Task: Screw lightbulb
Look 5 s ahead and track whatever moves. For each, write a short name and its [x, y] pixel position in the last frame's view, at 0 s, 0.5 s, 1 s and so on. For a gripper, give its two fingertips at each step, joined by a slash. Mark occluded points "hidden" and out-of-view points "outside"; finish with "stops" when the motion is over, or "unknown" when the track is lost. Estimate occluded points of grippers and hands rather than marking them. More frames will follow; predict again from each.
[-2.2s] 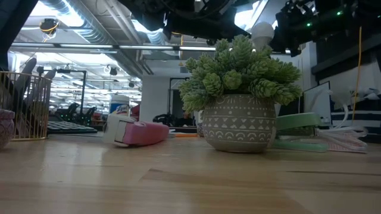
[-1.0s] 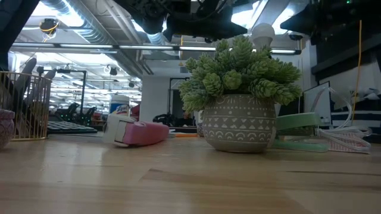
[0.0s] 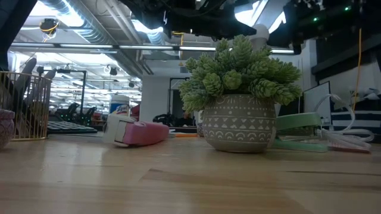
robot's left gripper: [255, 32]/[255, 32] [246, 22]/[246, 22] [244, 34]/[244, 34] [249, 39]/[249, 39] [246, 44]/[246, 44] [245, 35]/[245, 35] [249, 36]/[249, 36] [250, 39]/[251, 39] [242, 39]/[242, 39] [249, 35]/[249, 35] [252, 39]/[252, 39]
robot's right gripper: [260, 44]/[261, 44] [280, 17]/[280, 18] [270, 38]/[270, 38] [258, 44]/[259, 44] [262, 37]/[262, 38] [280, 22]/[280, 23] [268, 35]/[268, 35] [259, 42]/[259, 42] [276, 21]/[276, 22] [270, 31]/[269, 31] [266, 37]/[266, 37]

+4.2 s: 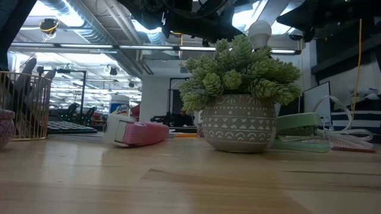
white power cord with tag: [340, 130] [340, 130] [340, 130] [340, 130] [340, 130] [338, 129] [333, 128] [333, 128] [333, 128] [330, 129] [327, 128]
robot's left gripper: [246, 37]/[246, 37] [248, 38]/[249, 38] [254, 37]/[254, 37] [252, 19]/[252, 19] [240, 32]/[240, 32] [245, 34]/[245, 34] [251, 29]/[251, 29] [248, 10]/[248, 10] [240, 30]/[241, 30] [244, 32]/[244, 32] [253, 23]/[253, 23]
robot's right gripper: [278, 22]/[278, 23] [266, 32]/[266, 33] [264, 39]/[265, 40] [275, 21]/[275, 22] [274, 24]/[274, 25] [265, 33]/[265, 33] [265, 36]/[265, 37] [274, 15]/[274, 16] [272, 26]/[272, 27] [262, 35]/[263, 35] [259, 39]/[259, 39]

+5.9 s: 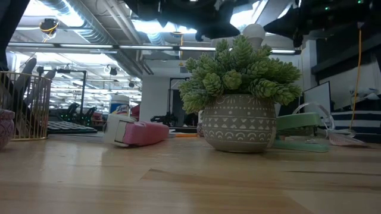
white power cord with tag: [327, 128] [314, 127] [311, 127] [311, 127] [308, 127] [302, 127] stops
robot's left gripper: [239, 33]/[240, 33] [245, 32]/[245, 32] [248, 24]/[248, 24] [237, 27]/[237, 27] [241, 32]/[242, 32] [246, 30]/[246, 30] [240, 28]/[240, 28] [238, 31]/[238, 30] [243, 30]/[244, 30] [238, 34]/[238, 34] [239, 33]/[239, 33]
robot's right gripper: [265, 30]/[265, 31] [258, 41]/[258, 41] [259, 31]/[260, 31] [273, 20]/[273, 21] [262, 35]/[262, 36] [258, 41]/[258, 42] [268, 22]/[268, 22] [264, 36]/[264, 37] [262, 34]/[262, 35] [265, 26]/[265, 27] [263, 27]/[263, 27]

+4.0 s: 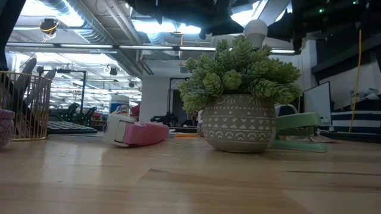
white power cord with tag: [301, 127] [301, 127] [301, 127] [301, 127] [298, 127] [299, 127] [299, 127] [296, 127] [293, 127] stops
robot's left gripper: [243, 30]/[244, 30] [238, 34]/[238, 34] [239, 33]/[239, 33] [245, 31]/[245, 30] [244, 31]/[244, 31] [237, 34]/[238, 34] [243, 30]/[243, 30] [242, 31]/[243, 31] [246, 24]/[246, 24] [244, 19]/[244, 19] [233, 36]/[233, 36]
robot's right gripper: [262, 34]/[262, 35] [265, 26]/[265, 27] [263, 27]/[263, 27] [257, 33]/[257, 34] [261, 26]/[261, 27] [271, 20]/[271, 21] [264, 29]/[264, 29] [256, 35]/[256, 35] [257, 39]/[257, 39] [270, 18]/[270, 18] [262, 29]/[262, 29]

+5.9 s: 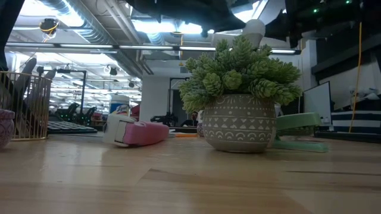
robot's left gripper: [243, 28]/[243, 28] [247, 24]/[247, 23] [238, 12]/[238, 12] [237, 33]/[238, 33] [244, 30]/[244, 30] [247, 19]/[247, 19] [235, 32]/[235, 32] [241, 31]/[241, 31] [250, 22]/[250, 22] [239, 19]/[239, 19] [238, 35]/[238, 35]
robot's right gripper: [258, 35]/[258, 35] [258, 31]/[258, 31] [269, 6]/[268, 7] [259, 17]/[259, 17] [260, 29]/[261, 29] [261, 29]/[261, 30] [263, 26]/[263, 27] [260, 34]/[261, 35] [262, 37]/[262, 37] [271, 14]/[271, 14] [258, 31]/[258, 32]

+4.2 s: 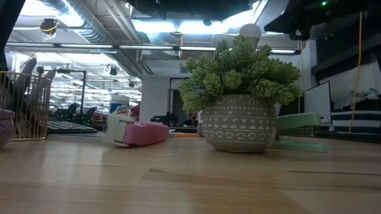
robot's left gripper: [249, 10]/[249, 10] [235, 33]/[235, 33] [240, 34]/[240, 34] [241, 33]/[241, 33] [243, 32]/[243, 32] [242, 34]/[242, 34] [241, 39]/[241, 39] [241, 38]/[241, 38] [241, 38]/[241, 37] stops
robot's right gripper: [265, 31]/[266, 31] [265, 21]/[265, 21] [259, 32]/[259, 33] [260, 35]/[260, 35] [261, 39]/[261, 39] [261, 40]/[261, 40] [260, 45]/[263, 50] [256, 49]/[260, 55] [247, 50]/[252, 54] [246, 48]/[251, 51] [246, 46]/[250, 49]

